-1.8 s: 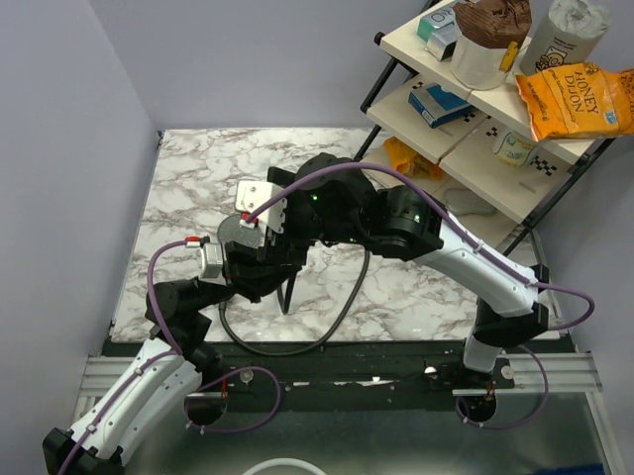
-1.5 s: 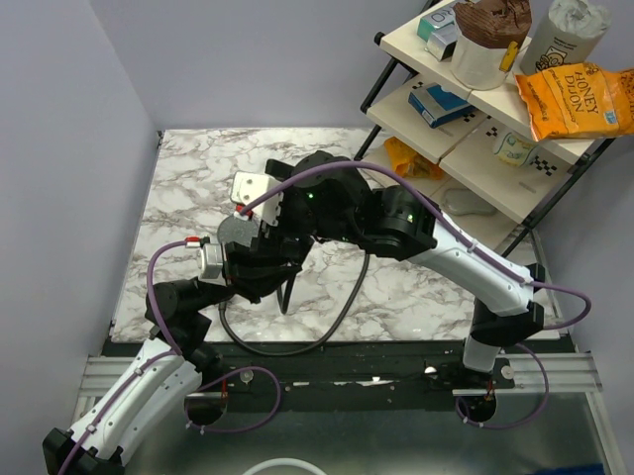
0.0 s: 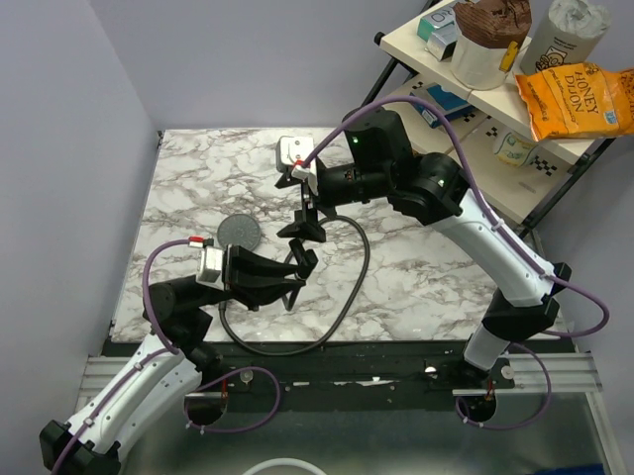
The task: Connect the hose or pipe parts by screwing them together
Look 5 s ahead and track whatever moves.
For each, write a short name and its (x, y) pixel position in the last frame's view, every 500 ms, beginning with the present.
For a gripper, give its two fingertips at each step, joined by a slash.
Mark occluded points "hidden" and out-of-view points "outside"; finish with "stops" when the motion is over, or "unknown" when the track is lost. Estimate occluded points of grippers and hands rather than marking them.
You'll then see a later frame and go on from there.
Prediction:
robot's left gripper: (305, 271)/(305, 278) (304, 273)/(304, 280) (305, 275)/(305, 282) (305, 275)/(305, 283) (304, 274)/(304, 282) (301, 264)/(302, 272) (300, 254)/(302, 262) (299, 246)/(301, 253) (299, 245)/(301, 252) (297, 239)/(299, 245) (302, 243)/(304, 249)
robot's right gripper: (278, 232)/(277, 187) (282, 232)/(280, 188) (279, 241)/(272, 198) (287, 241)/(281, 201) (303, 247)/(298, 209) (313, 256)/(310, 228) (312, 260)/(312, 257) (309, 268)/(309, 265) (294, 268)/(294, 265) (270, 249)/(270, 247) (266, 229)/(268, 226)

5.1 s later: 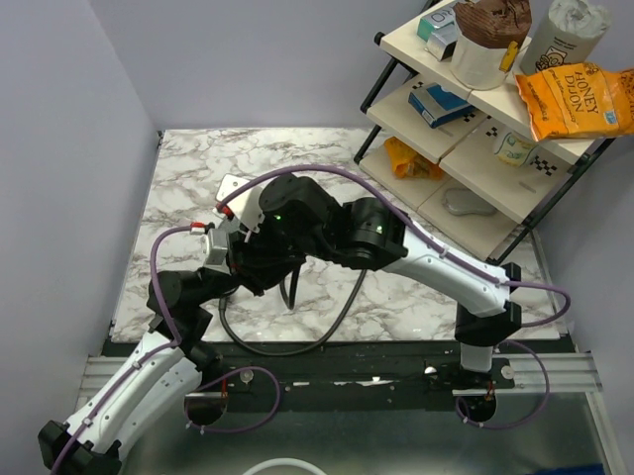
black T-shaped hose fitting: hidden hidden (314, 252) (312, 251) (309, 240) (300, 238) (295, 244) hidden hidden (313, 246) (320, 247)
robot's left gripper: (303, 249)/(304, 255) (305, 256)/(306, 263) (303, 263)/(304, 270) (302, 261)/(303, 268) (299, 247)/(300, 254) (298, 242)/(300, 249) (298, 241)/(300, 247) (298, 240)/(300, 246) (299, 244)/(301, 251) (310, 259)/(311, 266) (318, 264)/(318, 270)
robot's right gripper: (263, 225)/(264, 221) (264, 190)/(268, 182) (318, 173)/(327, 161) (309, 221)/(312, 215) (315, 240)/(315, 238) (311, 251)/(311, 250) (278, 263)/(278, 263) (255, 239)/(255, 239) (244, 201)/(248, 194) (301, 178)/(303, 174) (297, 199)/(297, 194)

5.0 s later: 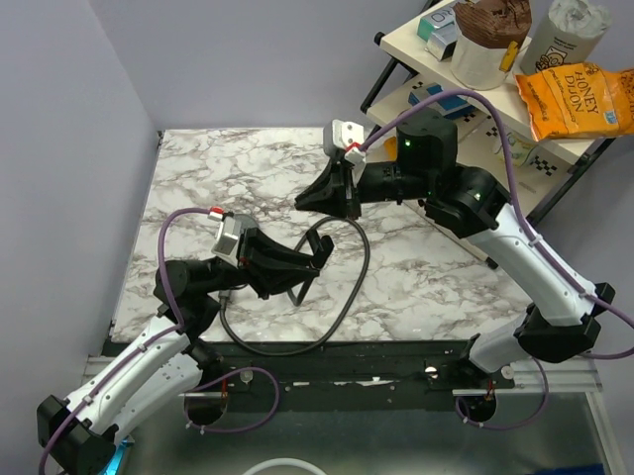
black T-shaped hose fitting: (320, 247) (320, 247) (319, 246) (318, 243) (313, 237) (307, 237) (309, 236) (310, 236) (314, 239) (318, 262) (320, 267)
robot's left gripper: (318, 263)/(318, 270) (316, 265)/(316, 271) (314, 265)/(314, 272) (306, 251)/(307, 258) (304, 242)/(305, 248) (305, 239)/(306, 246) (304, 238)/(305, 244) (301, 231)/(303, 236) (310, 242)/(313, 247) (314, 263)/(315, 268) (317, 254)/(318, 259)
robot's right gripper: (295, 205)/(295, 202) (292, 231)/(292, 231) (304, 238)/(304, 238) (316, 248)/(316, 248) (320, 251)/(320, 251) (315, 257)/(315, 257) (302, 259)/(302, 259) (299, 263)/(298, 240) (355, 248)/(365, 222) (368, 256)/(385, 240) (379, 261)/(399, 253)

